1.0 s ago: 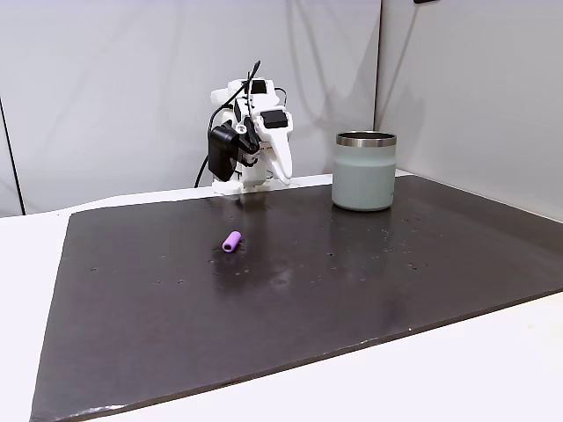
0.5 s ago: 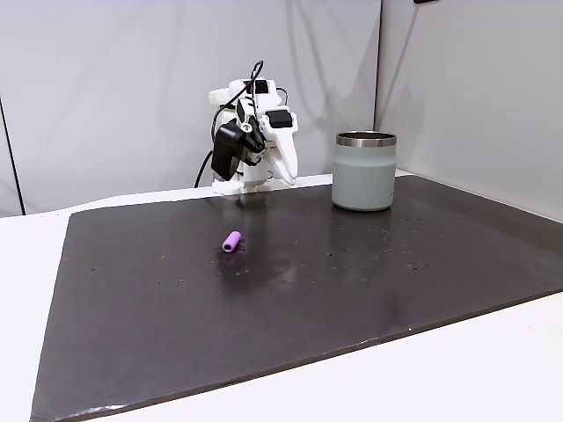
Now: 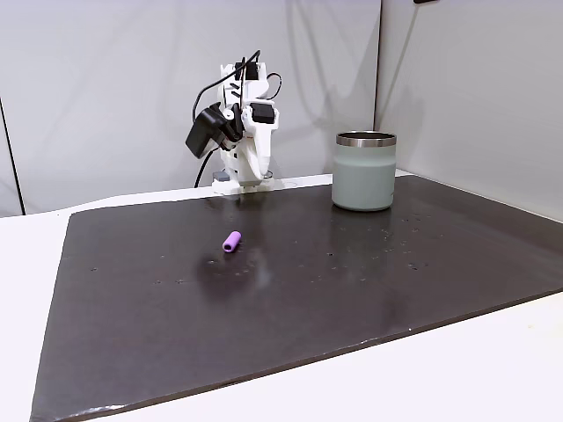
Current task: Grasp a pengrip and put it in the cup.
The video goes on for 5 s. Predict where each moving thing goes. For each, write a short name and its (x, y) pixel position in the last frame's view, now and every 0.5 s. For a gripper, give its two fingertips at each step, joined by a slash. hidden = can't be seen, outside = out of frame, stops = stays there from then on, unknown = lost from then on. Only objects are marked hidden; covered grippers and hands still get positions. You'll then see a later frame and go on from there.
purple pen grip: (231, 242) (231, 242) (231, 242) (231, 242) (231, 242) (235, 228) (246, 194) (256, 159) hidden hidden hidden
white robot gripper: (259, 179)/(263, 178) (208, 165)/(214, 163) (194, 156)/(201, 153) (186, 168)/(197, 167) (205, 215)/(233, 217) (221, 229)/(257, 233) (234, 196)/(261, 197) (247, 164)/(265, 162) (283, 146)/(307, 144) (319, 128)/(348, 127) (347, 114)/(382, 113)

